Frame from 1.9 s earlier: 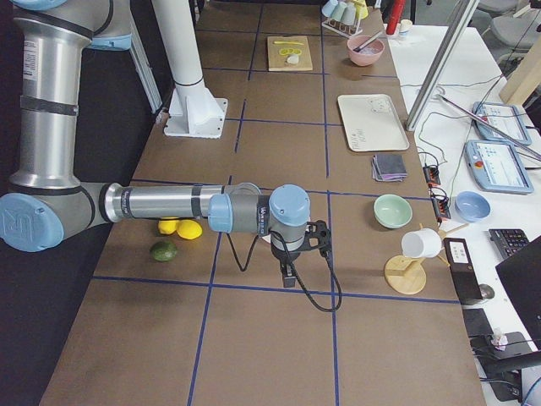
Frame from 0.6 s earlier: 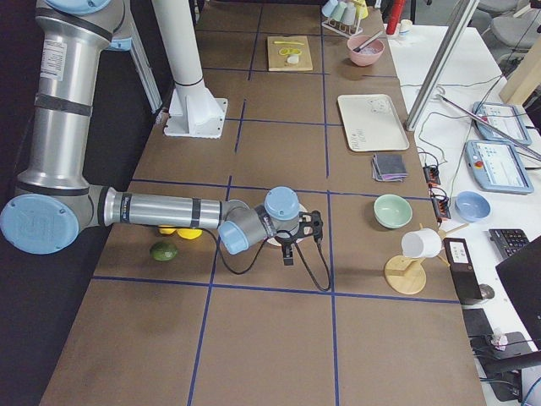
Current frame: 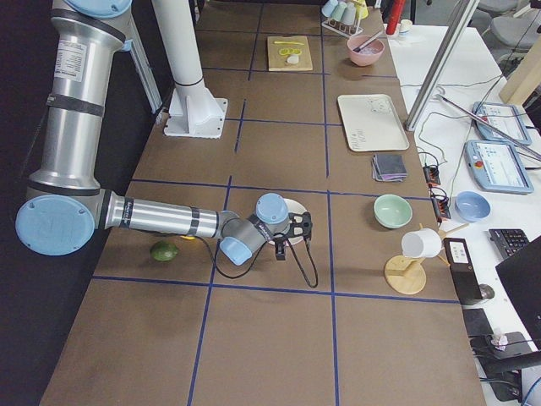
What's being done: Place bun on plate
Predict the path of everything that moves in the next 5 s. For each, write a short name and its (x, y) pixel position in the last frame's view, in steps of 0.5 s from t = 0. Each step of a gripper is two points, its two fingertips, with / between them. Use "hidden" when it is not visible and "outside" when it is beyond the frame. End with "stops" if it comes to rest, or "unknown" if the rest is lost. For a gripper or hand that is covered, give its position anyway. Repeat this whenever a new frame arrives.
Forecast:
round cream plate: (285, 222) (285, 222) (288, 210) (296, 176) (304, 141) (299, 122) (295, 114) stops
left gripper: (281, 260)/(281, 252) (279, 258)/(279, 252) (283, 244)/(283, 238) (300, 203)/(299, 198) (317, 162)/(315, 159) (303, 140)/(303, 138) (295, 133)/(295, 130) (299, 139)/(300, 135) (304, 144)/(306, 139) (327, 197)/(330, 192) (322, 248)/(323, 242)

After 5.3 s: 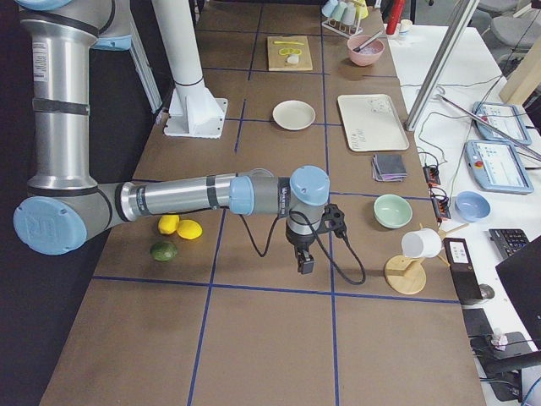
small white bun: (292, 59) (292, 59) (292, 59) (292, 59) (292, 59) (293, 59) (295, 59) (296, 82) (297, 108) (296, 116) (296, 118)
left gripper: (306, 273)/(305, 267) (302, 277)/(301, 271) (298, 281)/(297, 275) stops
right gripper: outside outside (301, 31)/(302, 27) (291, 50)/(292, 46) (289, 59)/(290, 54) (290, 63)/(291, 58) (292, 63)/(292, 58) (293, 86)/(293, 81) (294, 113)/(294, 107) (293, 121)/(293, 115) (301, 88)/(301, 83)

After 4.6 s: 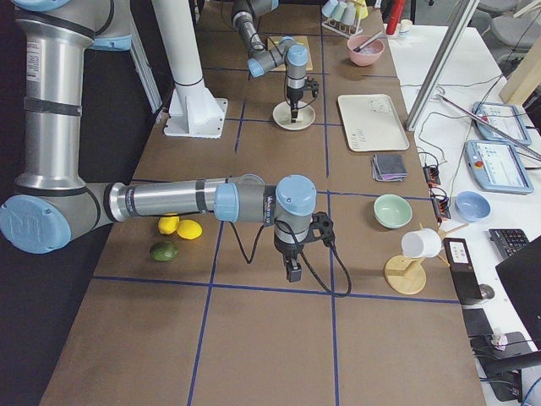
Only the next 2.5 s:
right gripper: (293, 123)/(293, 116) (302, 81)/(303, 76) (311, 42)/(312, 38) outside outside outside

